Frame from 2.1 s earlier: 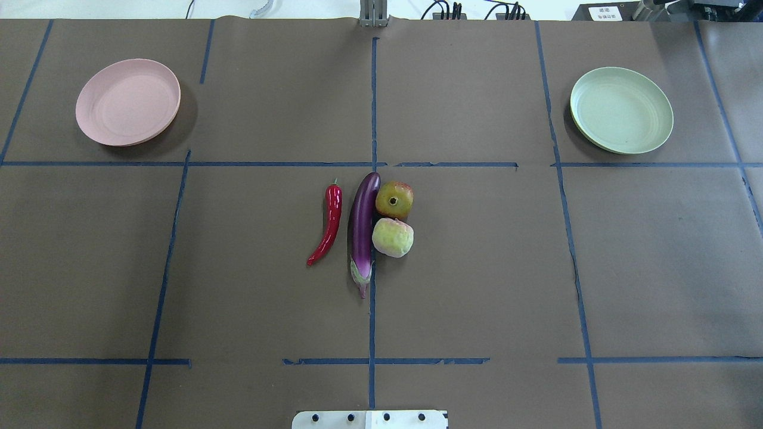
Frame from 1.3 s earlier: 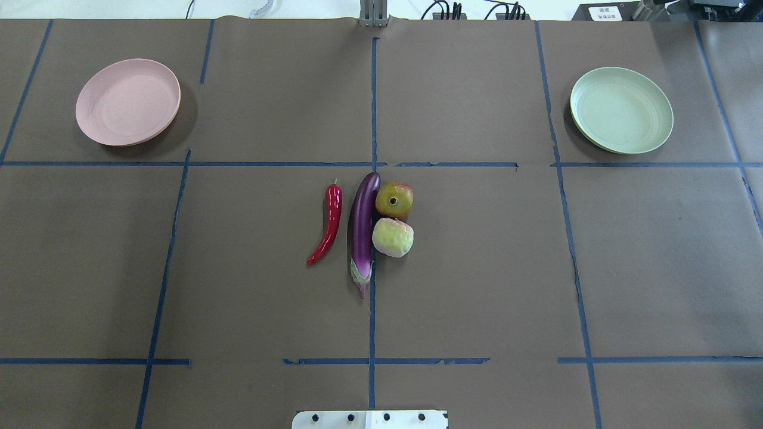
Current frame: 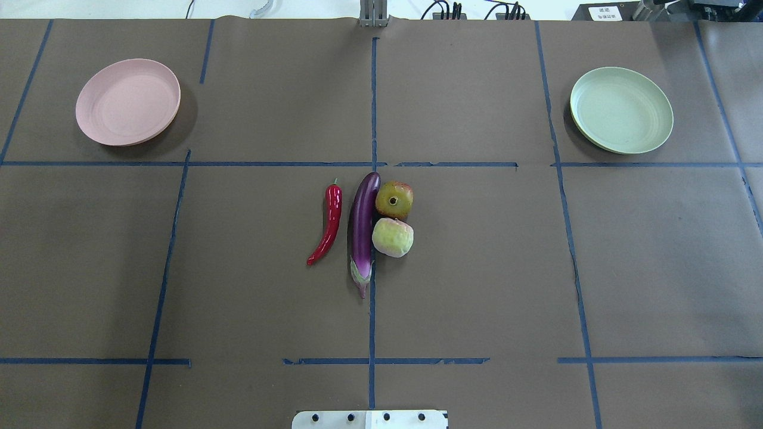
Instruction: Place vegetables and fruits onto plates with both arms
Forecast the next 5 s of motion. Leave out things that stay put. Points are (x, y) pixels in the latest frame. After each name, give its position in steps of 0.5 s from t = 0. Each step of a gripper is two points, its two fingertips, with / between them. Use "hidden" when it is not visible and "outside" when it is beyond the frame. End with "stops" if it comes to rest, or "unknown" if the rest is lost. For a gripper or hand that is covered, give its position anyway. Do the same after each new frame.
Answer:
red-green pomegranate: (395, 199) (395, 199) (395, 199) (395, 199) (395, 199) (395, 199) (395, 199) (394, 199) (403, 191) (448, 154) (567, 110)
robot's right gripper: outside outside (678, 175)/(727, 175) (531, 180)/(583, 183) (416, 173)/(468, 179) (374, 169)/(421, 174) (369, 186)/(413, 186) (373, 196)/(415, 194) (375, 193)/(410, 192) (432, 147)/(468, 148) (558, 96)/(596, 91)

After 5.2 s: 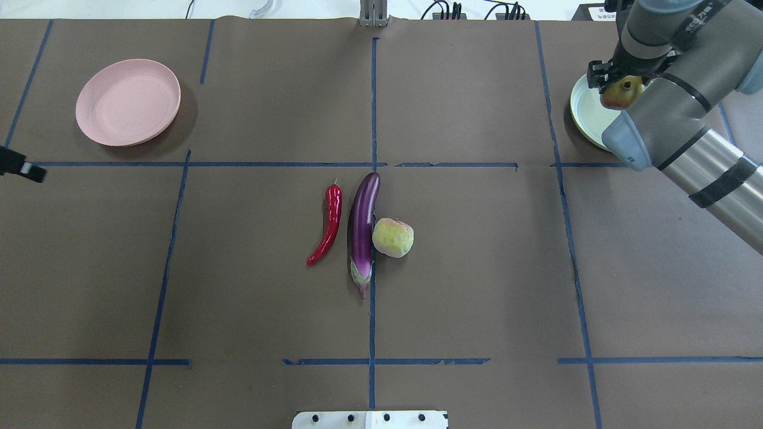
red chili pepper: (328, 224) (328, 224) (328, 224) (324, 222) (320, 221) (288, 167) (202, 116) (127, 99) (134, 97) (142, 97) (142, 97)
red-green pomegranate: (621, 91) (633, 106) (645, 121) (647, 126) (647, 129) (647, 130) hidden (647, 130) stops
robot's left gripper: (7, 170)/(43, 177) (208, 178)/(249, 182) (294, 186)/(335, 190) (311, 210)/(345, 214) (319, 209)/(335, 211) (301, 158)/(315, 159) (199, 92)/(213, 91) (120, 86)/(134, 85) (94, 63)/(126, 64) (90, 53)/(135, 50) (95, 52)/(140, 48)
robot's right gripper: (601, 90)/(640, 83) (630, 106)/(667, 100) (641, 92)/(690, 88) (655, 88)/(703, 89) (659, 91)/(707, 91) (636, 99)/(685, 101) (513, 164)/(560, 171) (419, 230)/(468, 239) (386, 237)/(434, 245) (370, 226)/(415, 232) (371, 225)/(415, 231)

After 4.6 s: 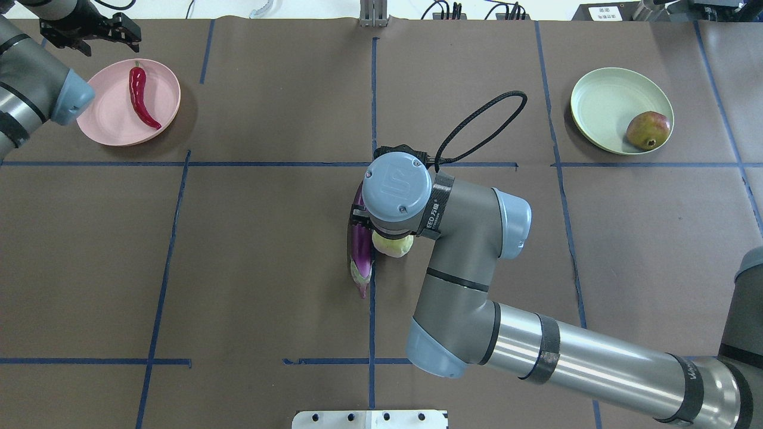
purple eggplant: (362, 232) (362, 232) (362, 232) (362, 232) (362, 232) (362, 232) (362, 232) (362, 232) (359, 226) (342, 198) (224, 130)
pale green peach: (392, 237) (392, 237) (391, 238) (405, 217) (485, 138) (534, 116) (583, 95) (611, 83) stops
robot's left gripper: (91, 53)/(136, 50) (96, 52)/(141, 48) (107, 56)/(150, 50) (183, 97)/(224, 86) (263, 139)/(304, 132) (300, 156)/(341, 153) (333, 183)/(374, 182) (349, 202)/(389, 206) (346, 206)/(380, 212) (337, 178)/(353, 180) (212, 107)/(230, 106)
robot's right gripper: (370, 224)/(415, 231) (371, 225)/(415, 231) (372, 230)/(412, 236) (389, 207)/(425, 213) (471, 126)/(509, 131) (551, 81)/(587, 85) (592, 73)/(628, 76) (610, 58)/(657, 60) (634, 37)/(680, 43) (635, 46)/(680, 55) (668, 105)/(711, 111)

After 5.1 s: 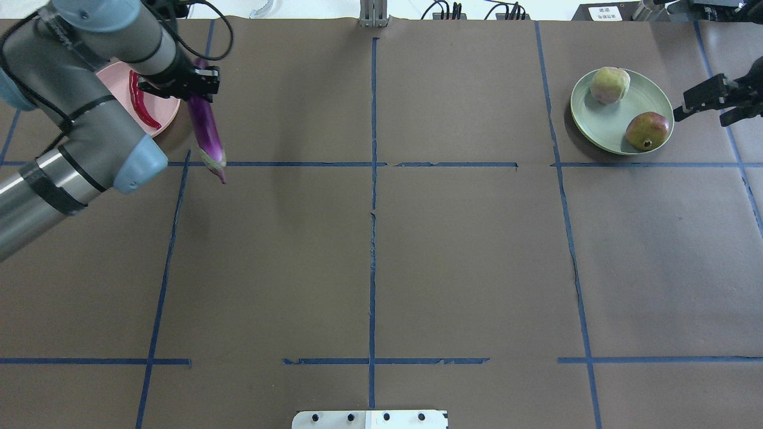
purple eggplant: (205, 119) (107, 88) (102, 90) (112, 104) stops
robot's left gripper: (190, 99)/(207, 98) (91, 66)/(109, 64) (87, 70)/(103, 68) (100, 89)/(121, 87) (85, 88)/(126, 83) (52, 86)/(93, 79) outside outside outside outside outside
robot's right gripper: (677, 117)/(720, 121) (706, 152)/(749, 151) (707, 153)/(750, 151) (706, 152)/(750, 151) (705, 150)/(749, 150) (732, 141)/outside outside outside outside outside outside

